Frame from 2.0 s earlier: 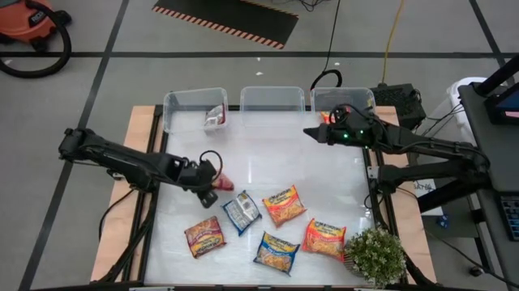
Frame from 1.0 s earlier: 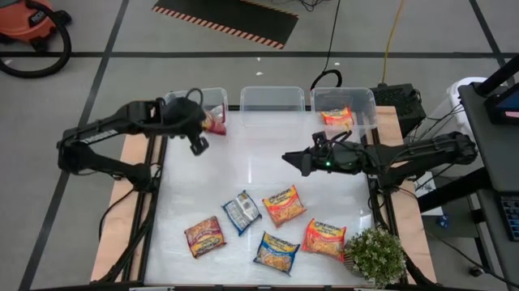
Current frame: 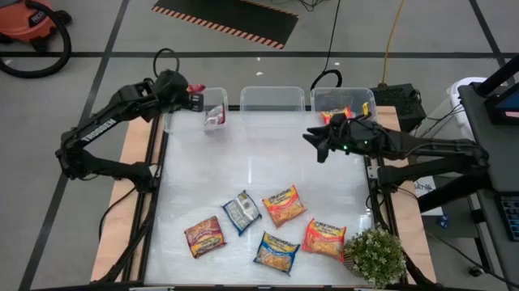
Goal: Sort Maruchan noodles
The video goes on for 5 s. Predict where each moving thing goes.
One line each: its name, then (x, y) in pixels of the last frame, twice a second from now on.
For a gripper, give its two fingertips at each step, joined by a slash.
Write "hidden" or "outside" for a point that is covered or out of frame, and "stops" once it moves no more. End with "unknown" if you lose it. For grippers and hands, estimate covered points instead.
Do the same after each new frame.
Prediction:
dark red noodle packet: (191, 92) (198, 93) (200, 104) (200, 118) stops
robot's left gripper: (188, 95)/(188, 95) (198, 96)/(198, 96) (204, 104)/(205, 103) (217, 103)/(221, 101) (226, 105)/(228, 104) (216, 137)/(218, 139) (210, 161)/(212, 165) (210, 167)/(212, 170) (208, 167)/(211, 171) (206, 171)/(209, 175) (206, 171)/(209, 175)
robot's right gripper: (304, 135)/(307, 131) (308, 155)/(310, 149) (309, 155)/(311, 149) (307, 141)/(310, 136) (302, 144)/(304, 142) (274, 168)/(277, 167) (278, 180)/(283, 177) (294, 193)/(297, 184) (300, 213)/(301, 204) stops

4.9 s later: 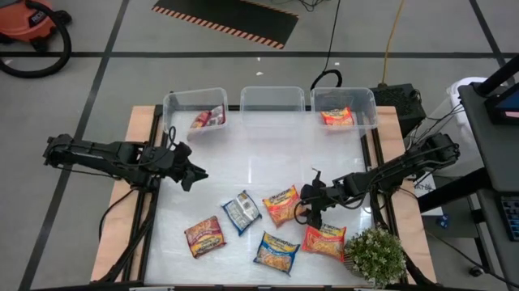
orange noodle packet: (284, 205) (284, 205) (283, 204) (279, 200) (282, 172) (297, 134) (309, 110) (319, 95) (323, 97) (322, 98) (323, 104)
robot's left gripper: (206, 172)/(209, 176) (206, 170)/(209, 174) (213, 174)/(216, 177) (219, 177)/(223, 181) (219, 177)/(223, 181) (219, 176)/(223, 179) (219, 175)/(223, 178) (218, 169)/(223, 172) (220, 168)/(225, 170) (231, 172)/(236, 174) (232, 177)/(236, 180)
robot's right gripper: (300, 214)/(302, 205) (303, 213)/(305, 202) (302, 211)/(302, 208) (293, 205)/(293, 205) (292, 172)/(292, 172) (304, 130)/(304, 130) (318, 104)/(318, 104) (328, 89)/(328, 89) (328, 92)/(328, 92) (329, 96)/(330, 96) (335, 103)/(339, 99)

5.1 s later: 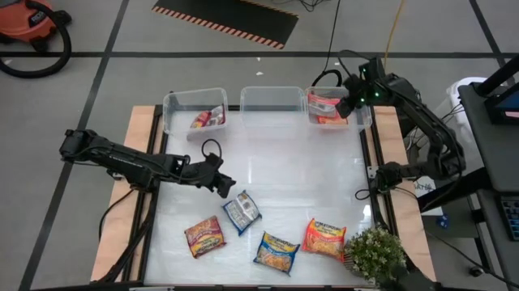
robot's left gripper: (232, 179)/(236, 183) (231, 186)/(235, 189) (231, 191)/(234, 195) (230, 189)/(233, 193) (230, 192)/(233, 197) (227, 202)/(230, 207) (226, 200)/(229, 205) (214, 200)/(214, 207) (223, 204)/(222, 212) (226, 203)/(225, 214) (230, 206)/(230, 209)
robot's right gripper: (335, 106)/(340, 102) (325, 87)/(330, 87) (322, 95)/(322, 95) (321, 106)/(321, 106) (321, 96)/(321, 96) (321, 108)/(321, 108) (327, 110)/(328, 110) (315, 134)/(316, 134) (292, 150)/(292, 150) (294, 157)/(294, 156) (301, 156)/(301, 156)

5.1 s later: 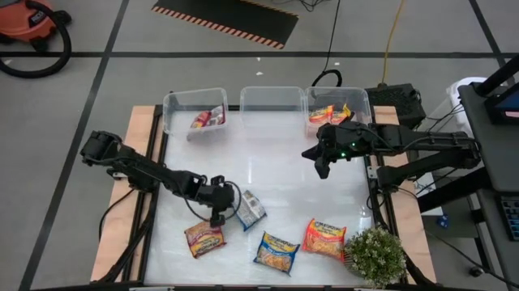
blue noodle packet: (248, 210) (257, 188) (268, 148) (273, 131) (270, 147) (266, 155) (269, 146) (274, 139) (278, 129) (276, 111) (269, 100)
robot's left gripper: (232, 205)/(232, 207) (247, 183)/(248, 183) (261, 139)/(261, 139) (269, 132)/(269, 132) (266, 150)/(266, 150) (261, 150)/(261, 151) (263, 141)/(263, 141) (266, 138)/(265, 139) (264, 122)/(266, 124) (250, 117)/(254, 119) (248, 126)/(250, 128)
robot's right gripper: (303, 155)/(303, 155) (303, 151)/(303, 151) (300, 151)/(300, 148) (289, 147)/(293, 135) (287, 142)/(291, 130) (284, 157)/(286, 145) (271, 155)/(271, 141) (274, 143)/(273, 138) (279, 131)/(279, 127) (279, 110)/(280, 107) (266, 94)/(268, 92)

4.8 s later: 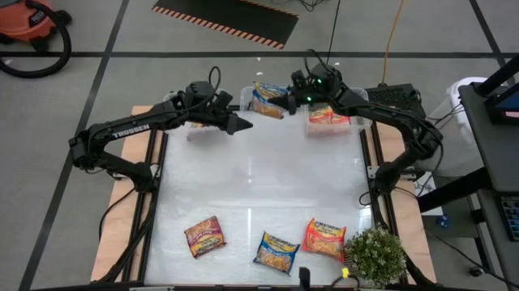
blue noodle packet: (269, 100) (268, 99) (267, 107) (278, 116) stops
robot's left gripper: (249, 123)/(252, 125) (246, 125)/(248, 127) (240, 133)/(242, 135) (238, 134)/(239, 137) (228, 141)/(229, 146) (228, 141)/(229, 145) (229, 148)/(231, 153) (234, 162)/(238, 166) (233, 172)/(238, 177) (244, 172)/(249, 176) (249, 174)/(253, 180)
robot's right gripper: (269, 99)/(270, 97) (267, 98)/(269, 97) (266, 105)/(269, 103) (268, 104)/(273, 101) (269, 108)/(274, 105) (284, 144)/(289, 138) (308, 187)/(310, 178) (317, 209)/(317, 201) (315, 225)/(313, 217) stops

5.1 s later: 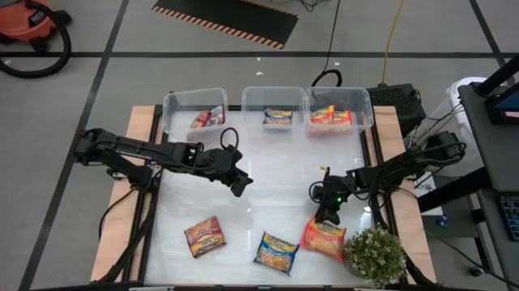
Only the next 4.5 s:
orange noodle packet: (323, 238) (307, 224) (296, 206) (293, 202) (293, 196) (290, 186) (278, 172) (270, 163) (265, 158) (260, 154)
robot's left gripper: (248, 175)/(253, 180) (249, 177)/(253, 182) (269, 182)/(274, 186) (274, 191)/(280, 197) (281, 192)/(283, 194) (283, 183)/(283, 183) (275, 171)/(275, 172) (256, 160)/(256, 160) (246, 162)/(246, 162) (248, 144)/(248, 144)
robot's right gripper: (315, 222)/(315, 219) (301, 206)/(301, 206) (293, 187)/(293, 187) (290, 185)/(290, 185) (289, 180)/(289, 180) (289, 171)/(290, 171) (298, 154)/(297, 152) (285, 144)/(284, 137) (270, 160)/(264, 154) (269, 157)/(265, 153)

